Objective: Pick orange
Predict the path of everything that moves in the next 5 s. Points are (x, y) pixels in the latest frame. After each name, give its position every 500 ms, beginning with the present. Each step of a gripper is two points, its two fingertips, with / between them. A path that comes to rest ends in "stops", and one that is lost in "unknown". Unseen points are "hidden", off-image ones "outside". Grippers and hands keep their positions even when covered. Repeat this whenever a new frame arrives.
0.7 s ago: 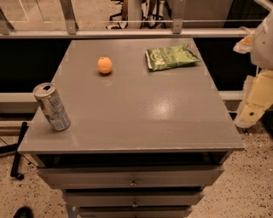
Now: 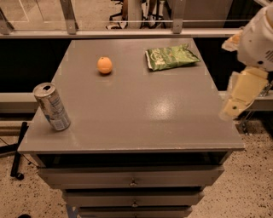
robot gripper: (224, 117)/(224, 46) (178, 99)/(186, 42) (162, 93)/(173, 40) (150, 95)/(165, 46) (127, 88)/(145, 43) (104, 79)/(124, 39) (91, 77)/(110, 41) (91, 77)/(109, 46) (94, 72)/(105, 52) (96, 68)/(102, 56) (94, 67)/(100, 56)

